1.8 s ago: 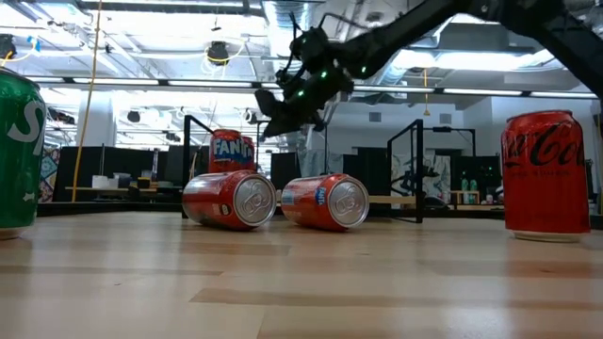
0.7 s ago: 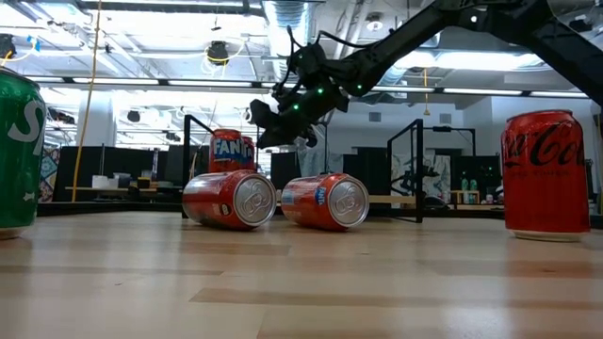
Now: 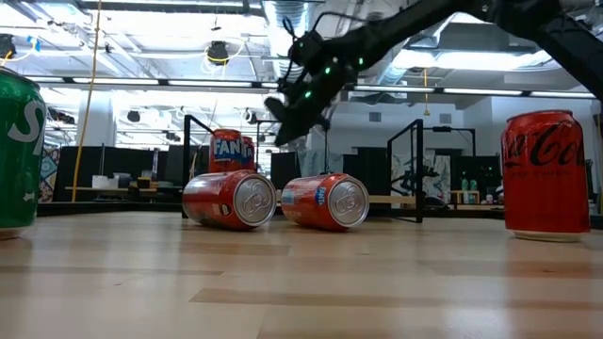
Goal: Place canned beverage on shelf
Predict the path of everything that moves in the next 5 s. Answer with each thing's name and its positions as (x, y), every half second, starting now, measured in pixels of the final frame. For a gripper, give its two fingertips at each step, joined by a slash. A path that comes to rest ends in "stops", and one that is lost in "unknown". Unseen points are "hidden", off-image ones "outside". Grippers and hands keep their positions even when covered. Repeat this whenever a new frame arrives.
robot's right gripper: (278, 143)/(278, 143) (292, 122)/(292, 122) (273, 153)/(273, 153) (254, 160)/(254, 160) (250, 154)/(250, 154) (253, 153)/(253, 153) (241, 137)/(241, 137) (224, 121)/(224, 121) (234, 128)/(234, 128) (227, 141)/(227, 141) (227, 85)/(227, 85)

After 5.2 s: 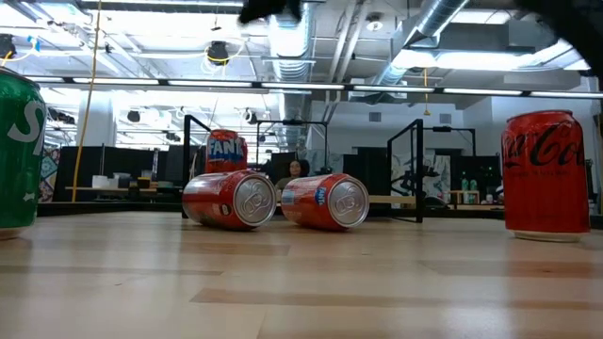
robot's right gripper: (241, 18)/(241, 18) outside outside outside/(578, 29) outside (378, 2)/(394, 27) (434, 79)/(447, 84) (498, 82)/(508, 79) (526, 65)/(522, 78) (351, 55)/(370, 74) (327, 117)/(348, 120)

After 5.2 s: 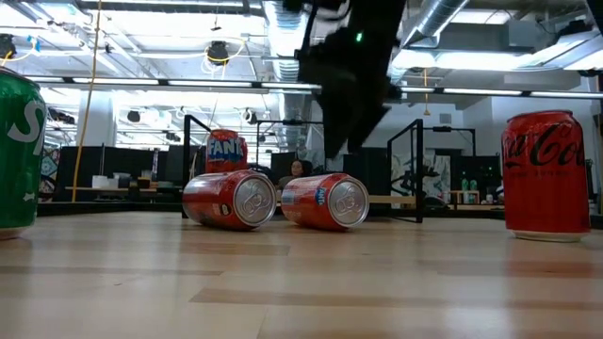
robot's right gripper: (332, 157)/(351, 152) (325, 145)/(343, 144) (314, 144)/(330, 144) (318, 151)/(339, 157) (317, 151)/(344, 158) (318, 161)/(350, 166) (339, 213)/(370, 213) (357, 227)/(371, 226) (371, 227)/(375, 226) (318, 132)/(322, 136) (298, 150)/(302, 155)

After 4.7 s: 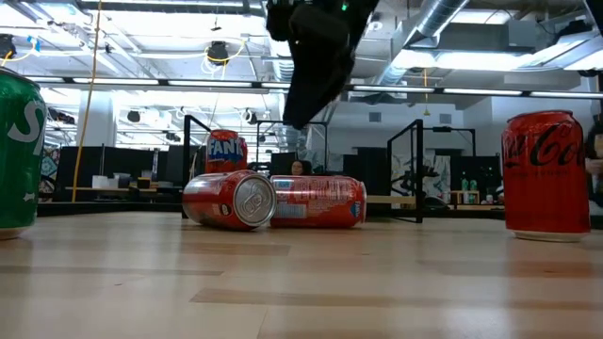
orange Fanta can: (318, 202) (318, 202) (322, 193) (322, 121) (325, 21) (323, 2) (321, 0) (309, 0) hidden hidden hidden
robot's left gripper: outside outside outside outside outside outside outside (265, 4)/outside outside outside outside
robot's right gripper: (286, 120)/(295, 127) (318, 193)/(315, 190) (341, 237)/(335, 224) (341, 152)/(330, 130) (339, 36)/outside (338, 12)/outside (335, 6)/outside (327, 5)/outside (309, 3)/outside stops

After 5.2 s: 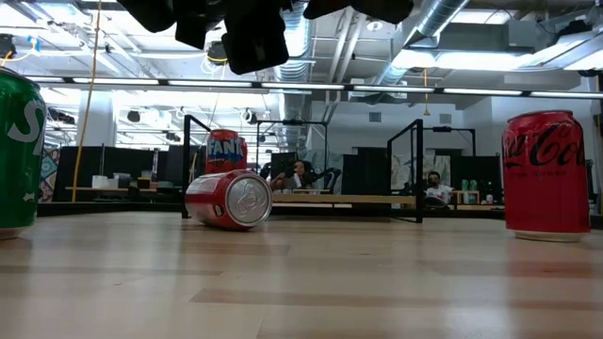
orange Fanta can: hidden hidden (294, 0) (259, 0) (263, 8) (258, 15) (262, 9) (266, 3) (268, 0) (269, 8) (277, 35)
robot's left gripper: outside outside (301, 28)/outside (280, 40)/(252, 0) (269, 62)/(262, 58) (264, 60)/(264, 65) (272, 51)/(273, 56) (274, 48)/(273, 52) (275, 48)/(273, 51) (261, 65)/(253, 68) (200, 71)/(189, 68)
robot's right gripper: (305, 7)/outside outside outside outside outside outside outside outside outside outside (289, 4)/(296, 16)

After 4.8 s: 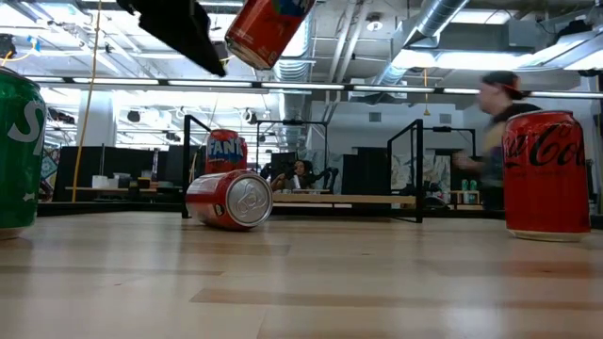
orange Fanta can: (271, 19) (285, 58) (277, 49) (280, 40) (283, 30) (285, 21) (273, 11) (261, 2) (264, 0) hidden hidden
robot's left gripper: (226, 74)/(216, 72) (187, 39)/(174, 25) (164, 17)/outside (196, 37)/outside (228, 50)/outside (272, 42)/outside (293, 8)/outside (289, 3)/outside outside outside outside
robot's right gripper: outside (290, 34)/(296, 41) (284, 23)/(288, 34) (301, 4)/(300, 21) outside/(301, 5) outside outside outside outside outside outside

